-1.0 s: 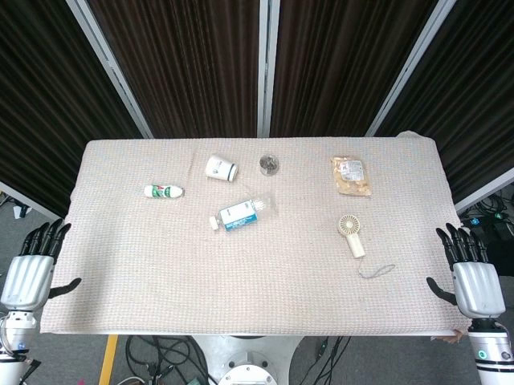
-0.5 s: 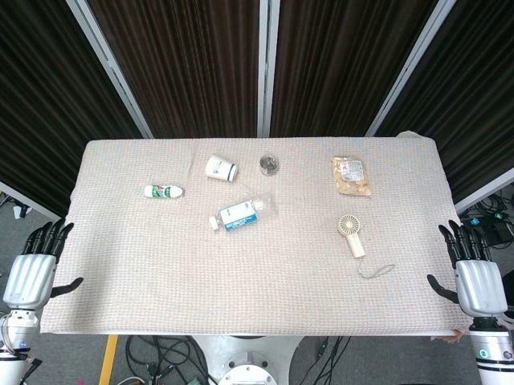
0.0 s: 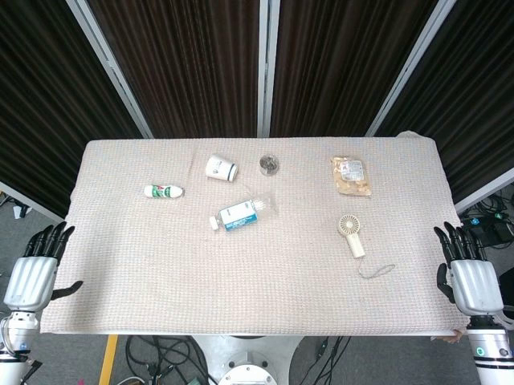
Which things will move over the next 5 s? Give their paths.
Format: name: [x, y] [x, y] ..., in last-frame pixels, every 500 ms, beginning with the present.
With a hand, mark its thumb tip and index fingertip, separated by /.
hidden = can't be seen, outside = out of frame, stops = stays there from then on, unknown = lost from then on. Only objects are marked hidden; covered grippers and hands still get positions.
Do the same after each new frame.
right robot hand: [443, 265]/[435, 228] [427, 263]/[415, 222] [410, 255]/[397, 225] [390, 257]/[377, 234] [375, 257]/[361, 235] [369, 256]/[356, 235] [367, 256]/[354, 235] [366, 257]/[354, 235] [369, 255]/[357, 232] [396, 241]/[386, 210] [430, 258]/[435, 217]

